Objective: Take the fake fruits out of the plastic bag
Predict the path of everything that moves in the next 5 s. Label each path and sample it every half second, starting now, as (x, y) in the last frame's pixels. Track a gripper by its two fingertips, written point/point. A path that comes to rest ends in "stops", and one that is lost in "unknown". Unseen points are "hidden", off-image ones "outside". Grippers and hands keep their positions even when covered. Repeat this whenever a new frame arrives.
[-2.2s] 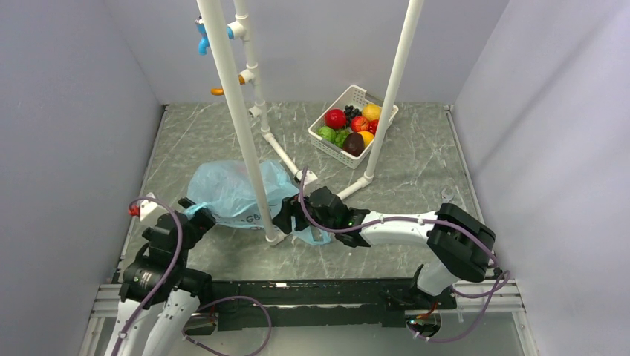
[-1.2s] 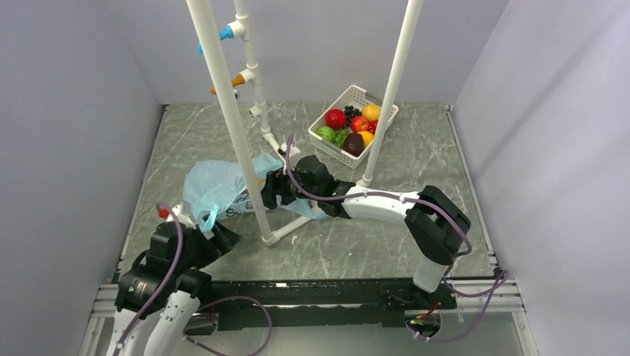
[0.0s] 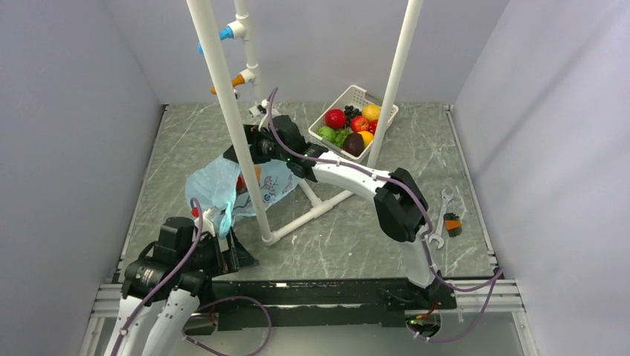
light blue plastic bag: (238, 187) (246, 184) (246, 187) (249, 190) (251, 190) (251, 187) (249, 184) (256, 179) (260, 177) stops
robot's left gripper: (238, 268)/(258, 261) (247, 255)/(261, 259) (206, 221)/(231, 225) (199, 197)/(228, 194) (209, 192)/(235, 189) (216, 207)/(216, 207) (219, 193)/(219, 193) (231, 191)/(231, 191) stops
robot's right gripper: (224, 156)/(242, 155) (225, 160)/(244, 158) (243, 190)/(260, 186) (216, 178)/(227, 178) (214, 167)/(225, 173) (245, 171)/(255, 168) (252, 197)/(263, 183) (247, 180)/(261, 170) (233, 170)/(247, 160) (241, 168)/(257, 157) (244, 170)/(258, 160)

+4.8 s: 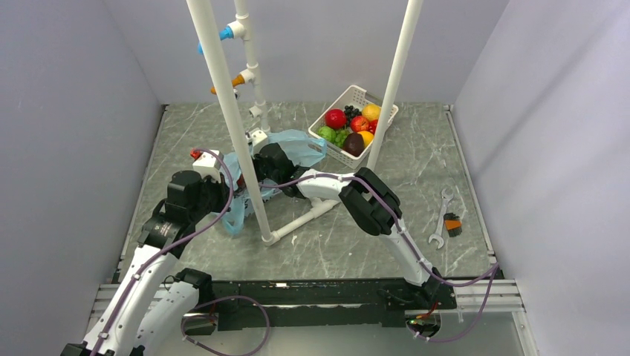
orange fake peach: hidden (246, 181) (248, 182) (264, 171) (282, 136) (308, 121) (334, 106) (356, 95) hidden hidden (348, 104)
robot's left gripper: (233, 191)/(233, 191) (231, 192)/(231, 192) (228, 192)/(228, 192) (225, 192)/(225, 192) (218, 196)/(218, 196) (220, 195)/(220, 195) (223, 195)/(223, 195) stops
robot's right gripper: (243, 171)/(259, 160) (243, 175)/(258, 166) (245, 178)/(259, 169) (259, 166)/(274, 161) (279, 131)/(295, 126) (306, 93)/(326, 87) (323, 96)/(338, 89) (345, 89)/(361, 84) (342, 96)/(360, 91) (335, 104)/(357, 98) (315, 115)/(341, 111)

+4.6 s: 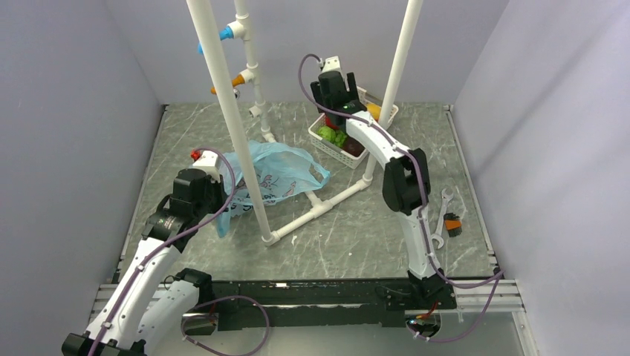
robot's left gripper: (226, 195)/(226, 195) (225, 194)/(225, 194) (230, 195)/(230, 195) (238, 190)/(238, 190) (231, 205)/(231, 205) (229, 204)/(229, 204) (257, 180)/(257, 180) (244, 198)/(244, 198) (237, 213)/(237, 213) (241, 216)/(241, 216) (242, 215)/(242, 215)
robot's right gripper: (328, 101)/(352, 95) (313, 134)/(338, 131) (310, 169)/(330, 163) (277, 188)/(289, 180) (251, 189)/(261, 185) (238, 190)/(249, 185) (256, 176)/(269, 172) (259, 183)/(272, 177) (258, 195)/(274, 185) (244, 190)/(261, 176) (240, 193)/(256, 180)

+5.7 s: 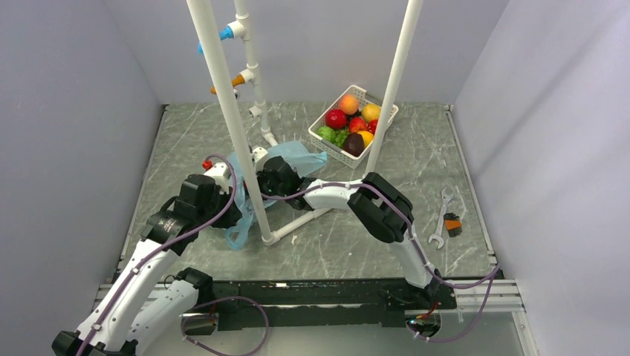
light blue plastic bag: (266, 183) (258, 186) (250, 189) (241, 192) (248, 190) (255, 188) (261, 188) (263, 189) (261, 185) (265, 184) (270, 188)
robot's left gripper: (241, 214)/(241, 214) (242, 214)/(242, 214) (243, 214)/(243, 214) (243, 213)/(243, 213) (241, 213)/(241, 213) (255, 205)/(255, 205) (261, 201)/(261, 201) (232, 216)/(232, 216) (233, 218)/(233, 218) (238, 213)/(238, 213) (226, 200)/(226, 200)
robot's right gripper: (245, 192)/(252, 187) (235, 191)/(252, 174) (221, 188)/(237, 170) (220, 185)/(230, 174) (248, 179)/(253, 176) (259, 175)/(265, 171) (272, 181)/(280, 176) (260, 187)/(273, 178) (242, 182)/(260, 166) (246, 184)/(267, 167) (303, 172)/(332, 172)

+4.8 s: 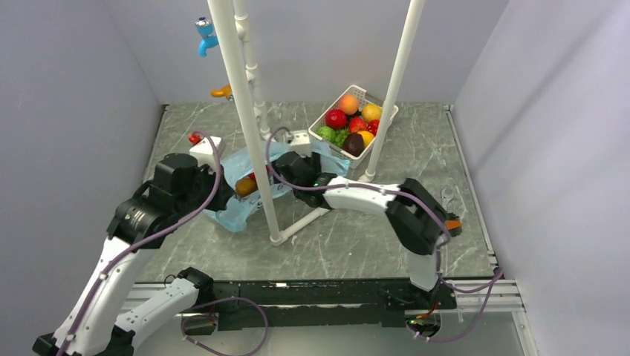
light blue plastic bag: (270, 185) (272, 194) (277, 192) (270, 191) (269, 191) (267, 189) (249, 180) (252, 178) stops
bright red fake apple: (257, 180) (276, 183) (275, 182) hidden hidden (274, 188) (274, 197) (291, 199) (307, 174) (320, 128) (331, 104)
yellow-brown fake fruit: (246, 186) (258, 200) (257, 199) (254, 198) hidden hidden hidden hidden hidden hidden hidden
robot's left gripper: (234, 191)/(234, 191) (229, 208)/(229, 208) (240, 211)/(240, 211) (247, 210)/(247, 210) (244, 214)/(244, 214) (240, 211)/(240, 211) (237, 206)/(237, 206) stops
robot's right gripper: (280, 168)/(308, 164) (290, 190)/(316, 181) (259, 194)/(280, 179) (253, 181)/(274, 164) (261, 182)/(279, 168) (258, 186)/(276, 172) (258, 202)/(273, 190) (278, 212)/(288, 202) (298, 177)/(315, 163) (309, 125)/(334, 119) (320, 104)/(342, 99)

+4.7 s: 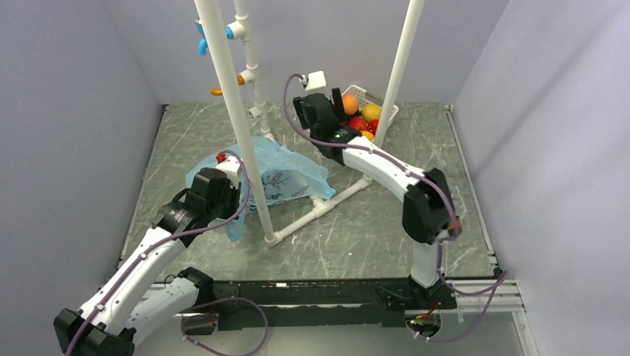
light blue plastic bag: (257, 178) (257, 178) (257, 178) (257, 178) (257, 178) (257, 178) (257, 178) (266, 178) (271, 183) (267, 185) (263, 183)
bright red fake apple: (322, 108) (339, 100) (347, 103) (351, 105) hidden hidden (355, 122) stops
robot's left gripper: (239, 204)/(239, 204) (239, 204)/(239, 204) (239, 205)/(239, 205) (239, 205)/(239, 205) (237, 204)/(237, 204) (239, 206)/(239, 206) (243, 207)/(243, 207) (265, 187)/(265, 187) (254, 210)/(254, 210) (251, 215)/(251, 215) (252, 215)/(252, 215)
robot's right gripper: (313, 112)/(337, 106) (340, 105)/(360, 101) (353, 110)/(373, 106) (348, 114)/(370, 109) (322, 119)/(349, 114) (309, 177)/(331, 172) (280, 197)/(295, 186) (276, 190)/(292, 182) (262, 190)/(277, 181) (246, 197)/(261, 184) (237, 202)/(253, 187)

